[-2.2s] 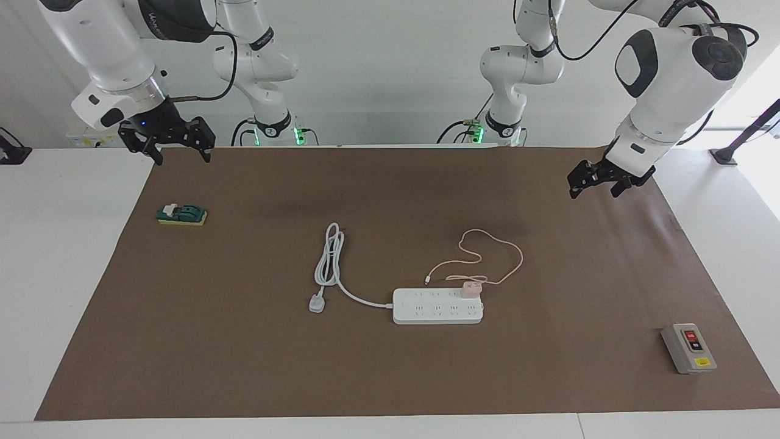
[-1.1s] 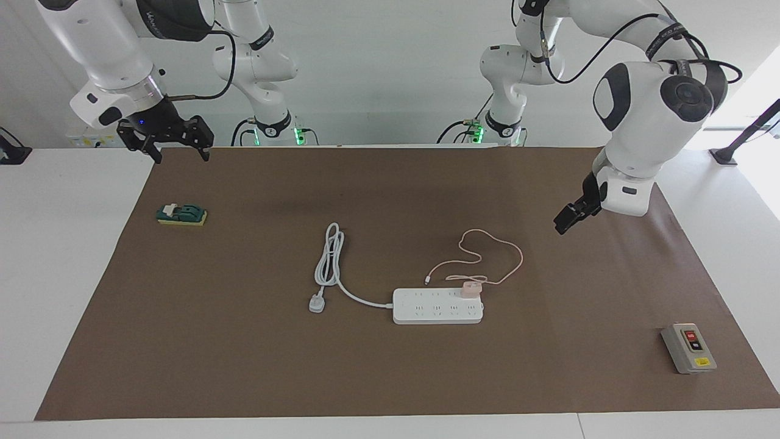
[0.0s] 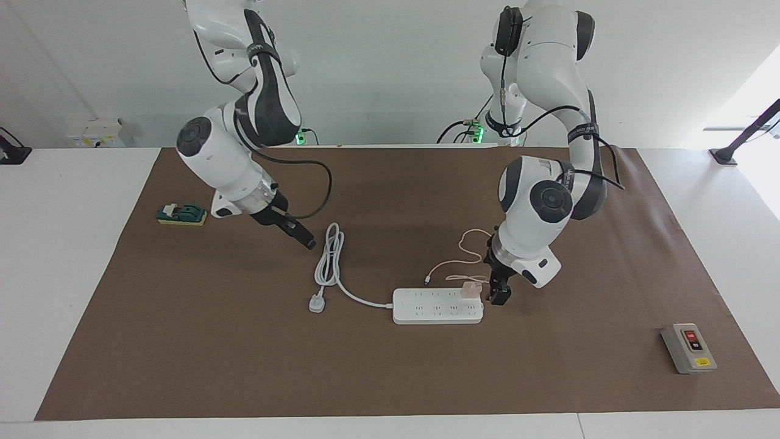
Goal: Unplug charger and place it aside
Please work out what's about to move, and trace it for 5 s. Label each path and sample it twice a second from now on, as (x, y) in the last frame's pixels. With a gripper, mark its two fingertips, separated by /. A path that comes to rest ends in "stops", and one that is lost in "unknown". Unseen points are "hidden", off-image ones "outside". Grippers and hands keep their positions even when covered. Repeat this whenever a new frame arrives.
robot's left gripper: (492, 298)/(489, 264) (478, 304)/(472, 271) (481, 306)/(471, 273) (481, 306)/(471, 273) (477, 300)/(471, 282) stops
robot's right gripper: (288, 229)/(310, 245) (351, 257)/(359, 285) (383, 279)/(386, 310) (403, 297)/(403, 331) (411, 294)/(412, 328) (406, 294)/(408, 330) (413, 296)/(415, 331) (411, 295)/(413, 330) stops

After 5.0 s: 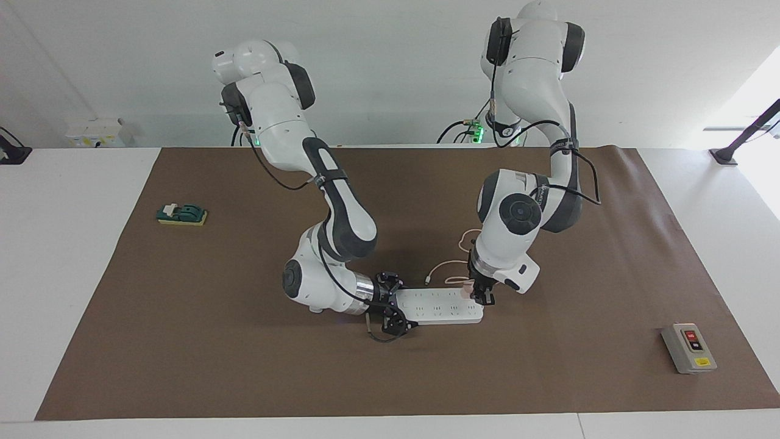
pink charger with cable: (472, 289) (474, 288) (486, 280) (497, 274) (544, 262) (578, 245) (584, 240) (579, 242) (568, 245) stops
robot's left gripper: (476, 297)/(473, 286) (476, 297)/(473, 286) (495, 285)/(492, 273) (502, 280)/(505, 268) (542, 265)/(551, 258) (576, 245)/(589, 243) (581, 245)/(593, 246) (573, 240)/(584, 241) (561, 238)/(593, 241) (560, 240)/(593, 241) (557, 243)/(588, 237)
robot's right gripper: (408, 293)/(414, 324) (408, 293)/(414, 324) (408, 293)/(414, 324) (410, 292)/(417, 324) (412, 292)/(418, 324) (399, 292)/(403, 325) (374, 298)/(375, 332) (337, 284)/(337, 320) (293, 256)/(303, 288) (233, 235)/(260, 255) (178, 229)/(219, 232)

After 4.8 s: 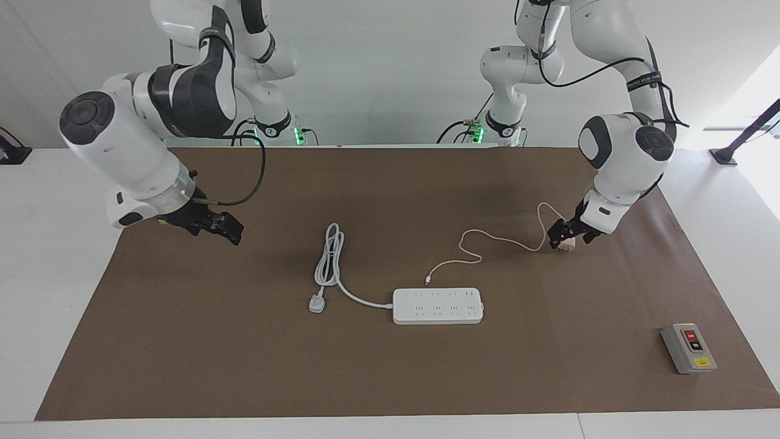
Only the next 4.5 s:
robot's left gripper: (556, 246)/(586, 241) (569, 225)/(601, 217) (566, 212)/(600, 205) (564, 203)/(600, 197) (572, 192)/(609, 186) (575, 192)/(612, 185) (578, 187)/(615, 182) (573, 186)/(611, 182) stops
robot's right gripper: (199, 232)/(236, 241) (153, 208)/(198, 208) (158, 169)/(202, 168) (158, 174)/(203, 174) stops

